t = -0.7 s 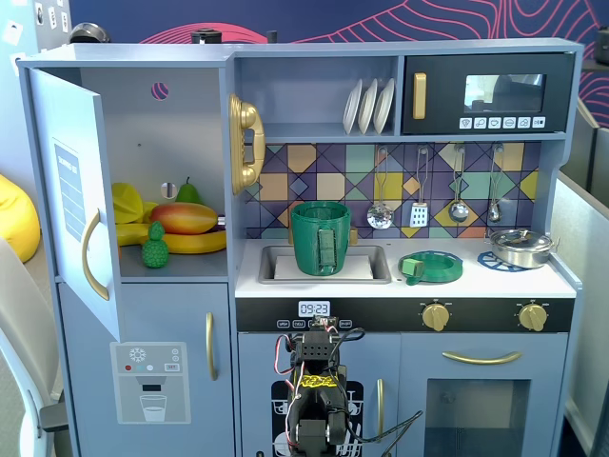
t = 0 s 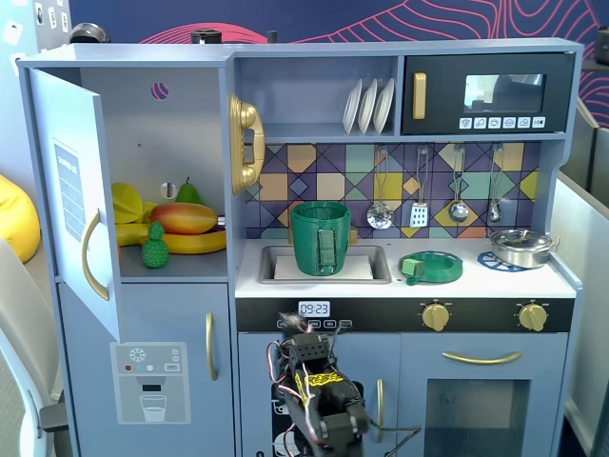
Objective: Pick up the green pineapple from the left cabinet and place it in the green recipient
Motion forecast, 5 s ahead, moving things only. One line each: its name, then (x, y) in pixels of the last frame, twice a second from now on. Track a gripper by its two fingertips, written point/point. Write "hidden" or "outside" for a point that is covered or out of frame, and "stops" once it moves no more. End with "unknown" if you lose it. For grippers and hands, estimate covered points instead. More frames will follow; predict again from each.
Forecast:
green toy pineapple: (155, 247) (155, 247) (155, 247) (155, 247) (155, 247) (155, 247) (156, 247) (160, 242) (194, 223) hidden hidden
gripper: (298, 399)/(298, 400) (189, 287)/(189, 287) (176, 238)/(179, 272) (172, 231)/(175, 271) (167, 222)/(170, 261) (163, 227)/(166, 264) (163, 232)/(167, 266) (156, 232)/(158, 240) (181, 217)/(184, 225) (274, 185)/(277, 193) (321, 169)/(322, 177)

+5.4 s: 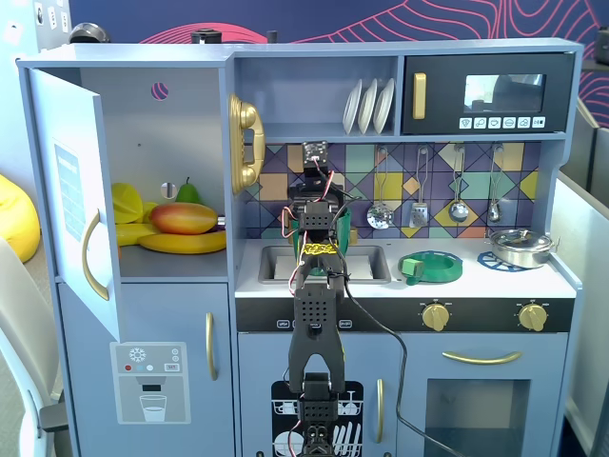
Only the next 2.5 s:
gripper: (322, 170)/(324, 196) (321, 186)/(321, 223) (322, 298)/(322, 337) (321, 393)/(316, 416) (320, 410)/(320, 410) (320, 411)/(319, 419)

